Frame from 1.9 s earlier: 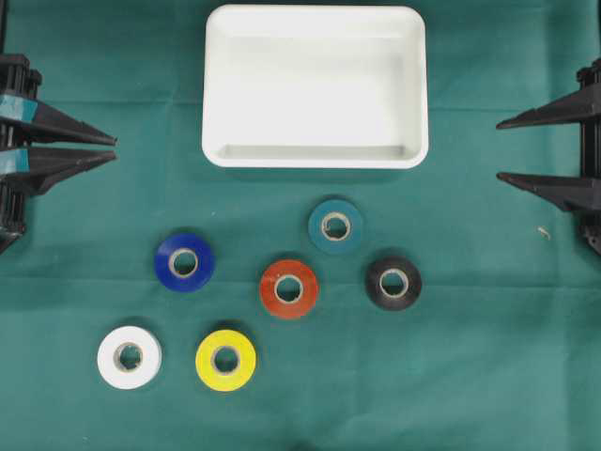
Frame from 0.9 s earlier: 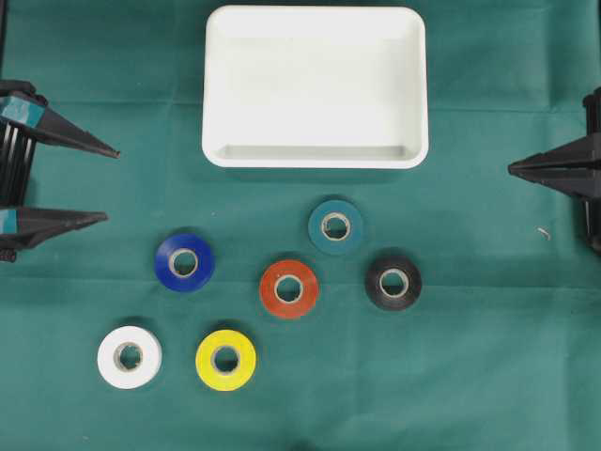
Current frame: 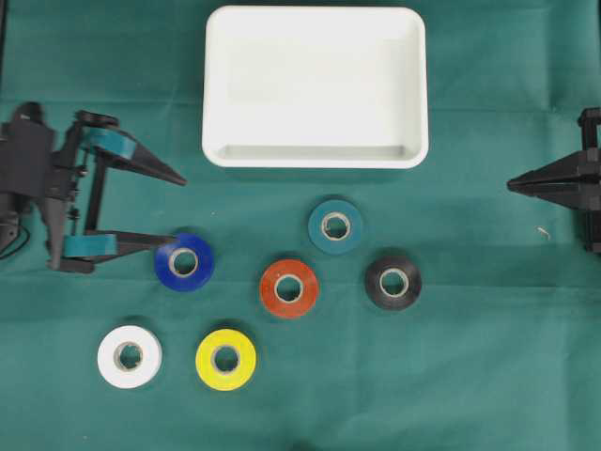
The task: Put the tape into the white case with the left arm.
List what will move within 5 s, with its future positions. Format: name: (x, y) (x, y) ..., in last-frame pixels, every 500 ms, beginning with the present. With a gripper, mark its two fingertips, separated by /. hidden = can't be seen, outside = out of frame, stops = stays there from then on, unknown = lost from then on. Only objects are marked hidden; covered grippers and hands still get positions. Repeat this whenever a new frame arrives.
robot's left gripper: (184, 175)/(171, 250) (215, 193)/(204, 261) (227, 196)/(217, 264) (230, 201)/(218, 270) (270, 210)/(259, 277) (328, 226)/(318, 292) (361, 246)/(351, 309) (376, 254)/(365, 317) (397, 273)/(385, 336) (402, 278)/(391, 338) (397, 298)/(394, 313)

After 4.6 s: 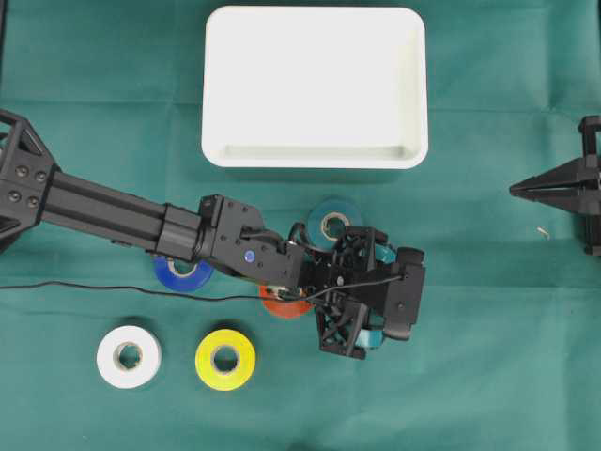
robot's left gripper: (400, 282)/(391, 333) (397, 298)/(394, 313) (393, 292)/(390, 309) (382, 240)/(380, 257) (379, 150)/(379, 166) (381, 121)/(381, 137) (380, 118)/(381, 134) (382, 108)/(381, 166) (376, 117)/(374, 176) (316, 140)/(309, 203) (239, 142)/(233, 206)

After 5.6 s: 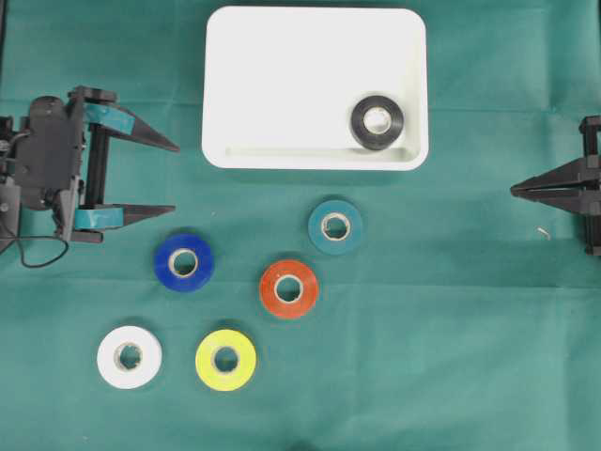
blue tape roll: (184, 262) (184, 262) (184, 262) (184, 262) (185, 261) (188, 258) (196, 253) (208, 248) (226, 232) (274, 169) (313, 115)
robot's left gripper: (176, 144)/(169, 211) (173, 162)/(163, 228) (167, 190)/(153, 254) (187, 202)/(174, 261) (204, 212)/(191, 267) (204, 217)/(192, 265) (201, 233)/(197, 249) (206, 239)/(202, 256) (231, 201)/(229, 218) (285, 135)/(283, 152) (324, 74)/(325, 91)

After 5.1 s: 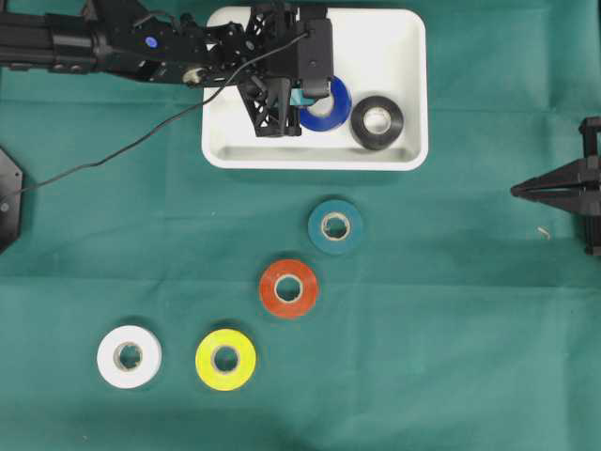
blue tape roll: (322, 102) (319, 108) (316, 113) stops
robot's left gripper: (325, 72)/(326, 89) (322, 78)/(322, 95) (319, 59)/(319, 118) (317, 58)/(318, 117) (279, 74)/(277, 139) (223, 123)/(220, 187) (174, 145)/(169, 212) (164, 159)/(156, 226) (171, 162)/(163, 228) (200, 206)/(184, 269) (220, 268)/(196, 329)

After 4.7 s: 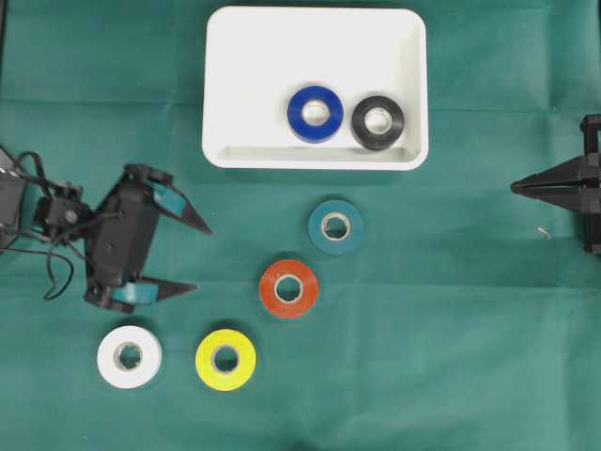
yellow tape roll: (225, 360) (225, 360) (226, 358) (226, 355) (226, 351) (225, 361) (230, 356) (254, 301) (294, 212) (326, 148) (343, 110)
robot's left gripper: (210, 229)/(190, 292) (226, 288)/(200, 348) (245, 309)/(218, 366) (249, 308)/(224, 363) (243, 327)/(236, 343) (243, 331)/(236, 347) (240, 343)/(232, 359) (266, 268)/(261, 285) (304, 182)/(301, 200) (338, 99)/(338, 116) (359, 55)/(360, 72)

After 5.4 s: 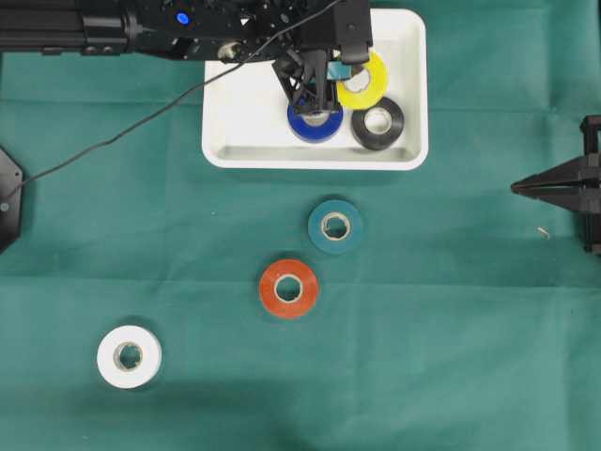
yellow tape roll: (358, 79) (363, 75) (368, 72) stops
robot's left gripper: (360, 46)/(362, 65) (357, 25)/(362, 87) (346, 39)/(350, 102) (312, 91)/(311, 158) (248, 116)/(246, 185) (193, 142)/(188, 211) (182, 160)/(173, 229) (201, 178)/(189, 246) (249, 212)/(233, 277) (283, 227)/(271, 289) (291, 230)/(282, 291)

